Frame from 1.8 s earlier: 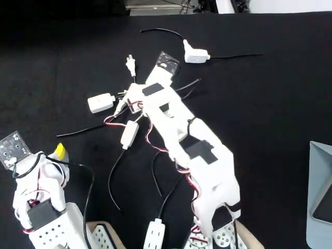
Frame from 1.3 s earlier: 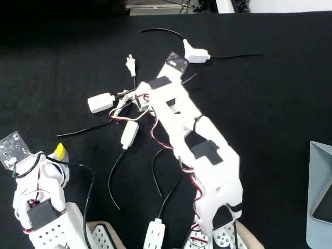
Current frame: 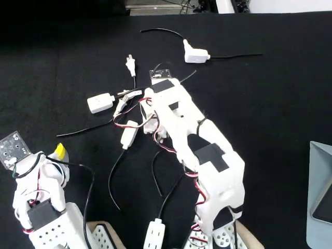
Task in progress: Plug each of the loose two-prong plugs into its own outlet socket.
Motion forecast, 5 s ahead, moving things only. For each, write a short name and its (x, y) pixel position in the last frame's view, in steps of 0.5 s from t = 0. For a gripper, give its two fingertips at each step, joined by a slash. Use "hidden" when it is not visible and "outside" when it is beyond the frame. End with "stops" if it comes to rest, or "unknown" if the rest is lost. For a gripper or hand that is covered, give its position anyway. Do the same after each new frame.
white two-prong plug with black cord: (161, 135) (160, 132) (156, 133) (153, 135) (149, 136) (138, 140) (128, 144) (124, 145) (135, 137) (171, 118) (191, 106)
white two-prong plug with black cord: (131, 94) (131, 94) (128, 94) (125, 94) (122, 93) (118, 95) (115, 97) stops
left gripper: (61, 143)/(57, 146) (61, 143)/(57, 146) (62, 140)/(58, 143) (63, 137)/(58, 140) (64, 134)/(59, 137) (85, 123)/(72, 125) (105, 112)/(84, 114) (117, 110)/(92, 109) (117, 117)/(91, 115) (116, 125)/(89, 125) (117, 130)/(90, 129)
right gripper: (156, 135)/(167, 134) (157, 131)/(164, 130) (153, 132)/(161, 131) (149, 133)/(157, 132) (145, 134)/(153, 133) (134, 140)/(142, 136) (123, 145)/(131, 139) (119, 147)/(127, 140) (129, 141)/(139, 134) (165, 118)/(177, 114) (185, 106)/(198, 104)

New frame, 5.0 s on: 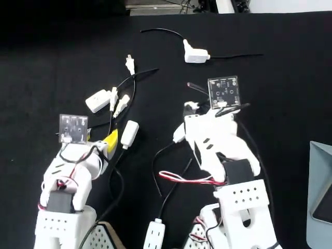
white two-prong plug with black cord: (191, 106) (191, 106) (191, 105) (191, 105) (191, 105) (191, 105) (191, 105) (178, 114) (153, 129) (143, 133) (140, 134)
white outlet socket with black cord: (130, 134) (130, 134) (140, 138) (142, 139) (142, 139) (137, 142) (135, 147) stops
left gripper: (117, 130)/(90, 129) (120, 122)/(96, 122) (139, 130)/(116, 128) (149, 140)/(130, 132) (147, 147)/(132, 135) (141, 151)/(130, 137) (134, 151)/(120, 137) (117, 140)/(95, 131) (95, 133)/(73, 132) (88, 135)/(77, 136) (85, 136)/(79, 137)
right gripper: (185, 106)/(198, 104) (186, 106)/(198, 104) (186, 106)/(198, 104) (186, 106)/(198, 104) (186, 106)/(198, 104) (186, 106)/(198, 104) (186, 106)/(198, 104) (172, 116)/(184, 112) (148, 132)/(159, 126) (139, 136)/(148, 131) (136, 137)/(145, 131)

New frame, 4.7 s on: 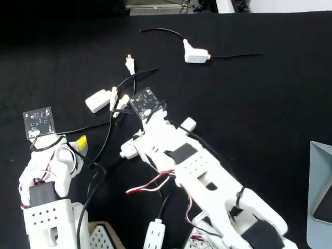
white two-prong plug with black cord: (139, 135) (141, 133) hidden hidden hidden hidden hidden hidden (231, 64) stops
white outlet socket with black cord: (134, 146) (134, 146) (135, 146) (137, 148) (168, 116) (199, 84) (219, 67) (221, 71) stops
right gripper: (135, 137)/(144, 132) (137, 136)/(146, 131) (141, 139)/(149, 133) (142, 141)/(150, 136) (175, 109)/(183, 108) (208, 77)/(215, 80) (223, 60)/(234, 64) (186, 69)/(202, 72) (136, 80)/(149, 80) (131, 80)/(144, 80) (130, 81)/(141, 80)

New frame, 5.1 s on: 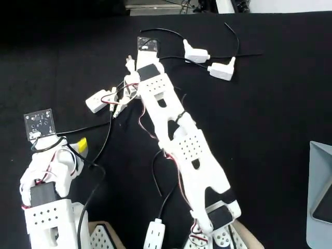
white two-prong plug with black cord: (131, 66) (128, 74) (129, 76) hidden hidden hidden (154, 137) (154, 137) hidden hidden hidden
right gripper: (130, 81)/(141, 80) (129, 83)/(136, 81) (129, 82)/(136, 81) (138, 99)/(145, 97) (142, 123)/(149, 121) (126, 137)/(133, 132) (154, 132)/(164, 123) (165, 140)/(165, 128) (155, 145)/(155, 133) (148, 146)/(151, 135) (143, 144)/(149, 135)

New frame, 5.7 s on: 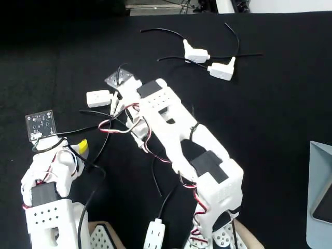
white two-prong plug with black cord: (140, 142) (140, 143) (141, 143) (140, 142) (137, 139) (136, 121) (123, 128) (127, 143) (138, 143) (168, 115) (207, 92)
left gripper: (86, 139)/(81, 141) (86, 139)/(81, 141) (86, 139)/(81, 141) (86, 139)/(81, 141) (86, 139)/(81, 141) (86, 135)/(81, 137) (91, 116)/(80, 119) (115, 114)/(85, 115) (127, 133)/(95, 126) (116, 134)/(83, 131) (137, 141)/(107, 131)
right gripper: (136, 143)/(147, 135) (135, 145)/(145, 138) (135, 145)/(144, 138) (135, 145)/(142, 139) (133, 142)/(140, 136) (132, 126)/(140, 119) (118, 136)/(128, 128) (122, 151)/(131, 139) (132, 146)/(141, 136) (159, 116)/(173, 112) (197, 89)/(212, 90)

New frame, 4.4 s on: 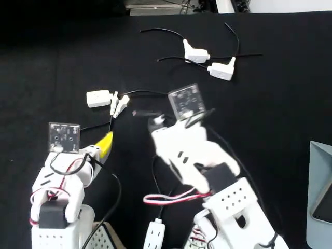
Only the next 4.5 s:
white two-prong plug with black cord: (159, 120) (202, 93) (227, 86) (231, 87) (236, 87) (236, 87) (236, 87) (236, 87) (236, 87) (224, 86)
white outlet socket with black cord: hidden (184, 130) (184, 130) (184, 130) hidden hidden hidden (116, 134) (125, 140) (128, 142)
left gripper: (112, 132)/(79, 131) (130, 144)/(100, 133) (165, 131)/(137, 121) (191, 134)/(171, 125) (174, 131)/(162, 121) (134, 139)/(122, 129) (116, 134)/(102, 126) (106, 123)/(90, 120) (124, 139)/(110, 130) (128, 141)/(113, 132)
right gripper: (150, 122)/(164, 117) (192, 91)/(207, 91) (217, 80)/(231, 86) (223, 80)/(236, 86) (228, 79)/(240, 86) (228, 79)/(240, 86) (228, 79)/(240, 86) (228, 79)/(240, 86) (228, 79)/(240, 86) (215, 81)/(229, 85)

